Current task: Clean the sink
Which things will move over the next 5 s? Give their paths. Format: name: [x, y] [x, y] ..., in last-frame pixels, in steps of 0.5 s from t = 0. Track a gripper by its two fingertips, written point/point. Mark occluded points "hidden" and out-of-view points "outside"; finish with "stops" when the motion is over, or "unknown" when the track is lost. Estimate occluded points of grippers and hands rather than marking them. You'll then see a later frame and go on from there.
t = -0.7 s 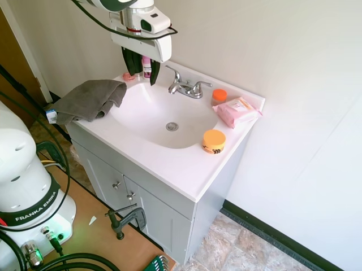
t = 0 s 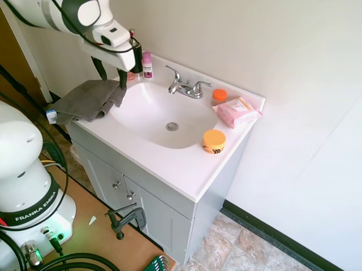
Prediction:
gray towel: [89, 100] [89, 100] [89, 100] [90, 100] [95, 100] [108, 104] [123, 109] [137, 119] [164, 134] [175, 135] [181, 135]
gripper: [122, 86]/[105, 78] [96, 90]/[81, 82] [100, 100]/[86, 93] [101, 100]/[86, 93] [102, 99]/[93, 93] [108, 96]/[105, 93] [131, 103]/[129, 100] [139, 122]/[137, 119] [166, 136]/[163, 134] [186, 137]/[183, 135] [186, 138]/[182, 135]

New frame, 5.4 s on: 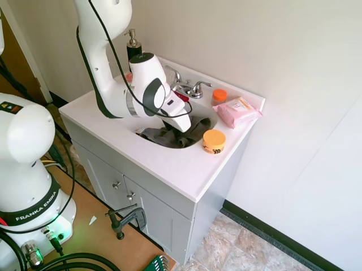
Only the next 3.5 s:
gray towel: [176, 133] [167, 130] [149, 120] [135, 113] [121, 108] [109, 104] [100, 103] [93, 103]
gripper: [178, 134]/[174, 132] [169, 131]/[166, 129] [150, 121]/[148, 118] [138, 114]/[136, 111] [124, 104]/[122, 101] [116, 95]/[112, 93] [104, 95]/[99, 93] [100, 97]/[93, 94]

